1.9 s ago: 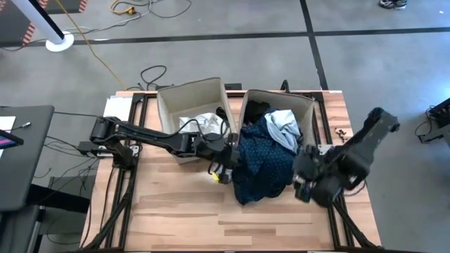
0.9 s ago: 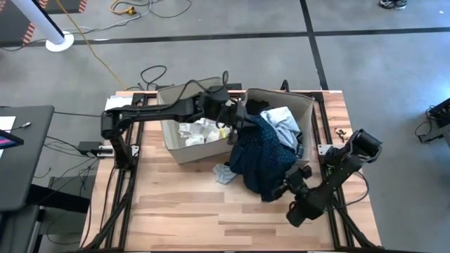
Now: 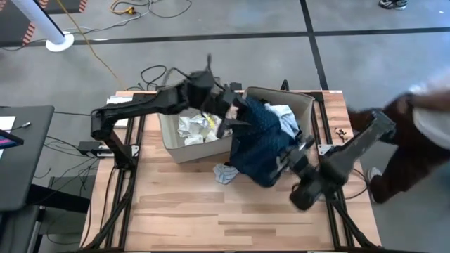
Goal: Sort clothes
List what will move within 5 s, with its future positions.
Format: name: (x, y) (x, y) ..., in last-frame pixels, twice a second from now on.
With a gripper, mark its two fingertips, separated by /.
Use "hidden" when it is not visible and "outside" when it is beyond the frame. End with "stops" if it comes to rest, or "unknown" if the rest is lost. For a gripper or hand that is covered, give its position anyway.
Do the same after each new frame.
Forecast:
navy dotted shirt: (261, 141) (261, 130) (261, 125) (260, 125) (260, 125) (260, 125) (259, 126) (262, 128) (274, 135) (277, 137) (281, 138)
striped white sock: (226, 173) (226, 173) (226, 173) (226, 173) (226, 173) (227, 173) (229, 176) (213, 169) (195, 126) (204, 130) (202, 132)
beige fabric bin: (274, 129) (274, 130) (274, 130) (274, 130) (274, 130) (274, 130) (274, 130) (278, 130) (288, 131) stops
light blue garment: (283, 123) hidden hidden hidden hidden (285, 128) (285, 129) (289, 130) (298, 130) (300, 130) (302, 130)
robot's left gripper: (254, 112)/(250, 126) (230, 99)/(226, 116) (225, 114)/(221, 129) (208, 172)/(199, 183) (222, 174)/(217, 186) (225, 179)/(220, 190) (221, 185)/(221, 185) (213, 166)/(213, 166) (194, 116)/(194, 116) (199, 118)/(199, 122) (198, 110)/(200, 123)
robot's right gripper: (271, 141)/(271, 141) (285, 98)/(285, 98) (282, 111)/(282, 111) (282, 119)/(286, 115) (270, 118)/(281, 105) (250, 131)/(256, 116) (253, 128)/(255, 123) (273, 123)/(273, 123) (271, 143)/(272, 142) (274, 146)/(276, 143) (273, 135)/(279, 127)

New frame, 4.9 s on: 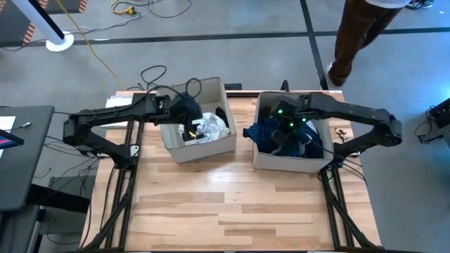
robot's left gripper: (198, 111)/(199, 124) (215, 122)/(213, 137) (223, 128)/(221, 143) (220, 131)/(218, 145) (215, 133)/(213, 148) (195, 156)/(191, 170) (172, 144)/(170, 159) (174, 160)/(170, 174) (175, 170)/(171, 184) (171, 168)/(167, 181) (171, 167)/(166, 181)
robot's right gripper: (274, 137)/(279, 130) (272, 133)/(277, 124) (262, 143)/(265, 132) (259, 139)/(259, 138) (291, 121)/(291, 121) (282, 142)/(283, 141) (277, 134)/(279, 126) (294, 159)/(287, 139) (286, 190)/(278, 169) (282, 181)/(277, 163) (281, 181)/(276, 163)

